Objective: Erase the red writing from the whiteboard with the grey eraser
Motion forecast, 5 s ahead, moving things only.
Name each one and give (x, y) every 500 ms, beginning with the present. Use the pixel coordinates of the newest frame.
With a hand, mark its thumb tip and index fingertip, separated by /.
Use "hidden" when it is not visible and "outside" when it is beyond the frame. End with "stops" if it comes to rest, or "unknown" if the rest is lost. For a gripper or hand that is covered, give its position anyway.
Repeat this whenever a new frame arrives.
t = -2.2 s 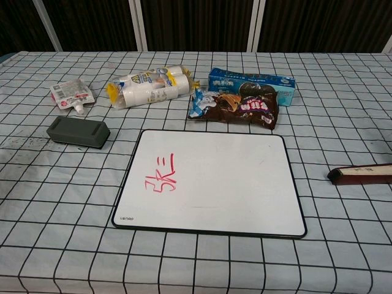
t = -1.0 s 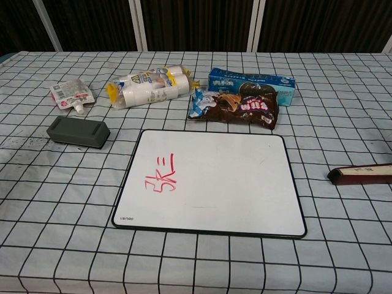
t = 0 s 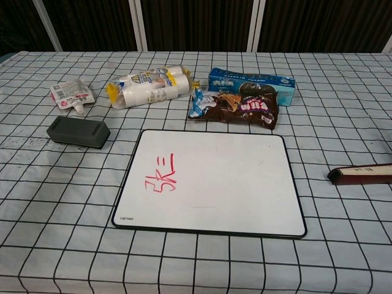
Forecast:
grey eraser: (78, 132) (78, 132) (78, 132) (78, 132) (78, 132) (77, 131) (85, 118) (124, 115) (161, 122) (165, 137) (170, 149)
left robot hand: outside (31, 121)/(57, 83) (50, 132)/(71, 100) (62, 140)/(79, 112) (63, 142)/(78, 119) (65, 139)/(76, 119) (72, 127)/(82, 105) (111, 123)/(122, 101) (146, 129)/(158, 107) (150, 143)/(162, 123) (154, 155)/(169, 134)

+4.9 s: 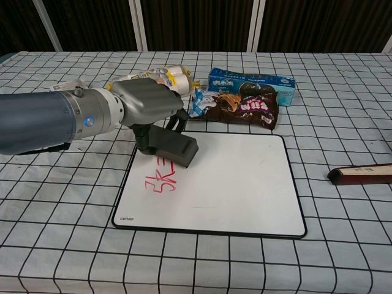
grey eraser: (170, 145) (172, 166) (171, 191) (175, 181) (171, 159) (163, 172) (145, 163) (97, 120) (72, 127) (75, 137) (75, 137)
left robot hand: (154, 151)/(168, 130) (155, 172)/(171, 149) (149, 197)/(171, 172) (156, 187)/(174, 162) (156, 168)/(168, 144) (144, 180)/(162, 155) (126, 172)/(144, 146) (84, 132)/(98, 106) (60, 139)/(76, 111) (58, 151)/(95, 105) outside

